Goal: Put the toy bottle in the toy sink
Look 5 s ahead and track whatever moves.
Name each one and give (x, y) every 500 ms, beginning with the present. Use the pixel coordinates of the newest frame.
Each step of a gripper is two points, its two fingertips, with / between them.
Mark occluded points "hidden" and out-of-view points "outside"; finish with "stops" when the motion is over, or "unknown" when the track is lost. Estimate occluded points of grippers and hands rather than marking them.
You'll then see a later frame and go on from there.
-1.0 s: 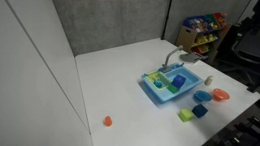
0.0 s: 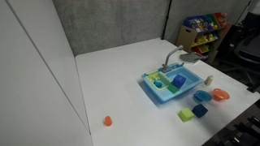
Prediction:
cream toy bottle: (208, 81) (208, 81) (208, 81) (208, 81) (208, 81) (208, 81) (208, 81) (208, 79) (203, 72) (196, 70) (192, 78)
black robot gripper: outside outside (215, 73)/(230, 73) (212, 74)/(226, 73) (208, 75)/(222, 74) (206, 77)/(219, 76) (208, 78)/(217, 78) (209, 77)/(212, 77) (203, 70)/(207, 71) (197, 67)/(202, 67) (194, 72)/(201, 70)

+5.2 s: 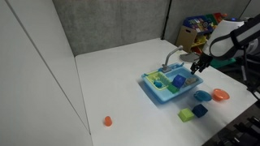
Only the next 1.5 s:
black robot gripper: (192, 74)/(200, 72) (199, 67)/(212, 62) (208, 52)/(220, 48) (214, 42)/(225, 39)

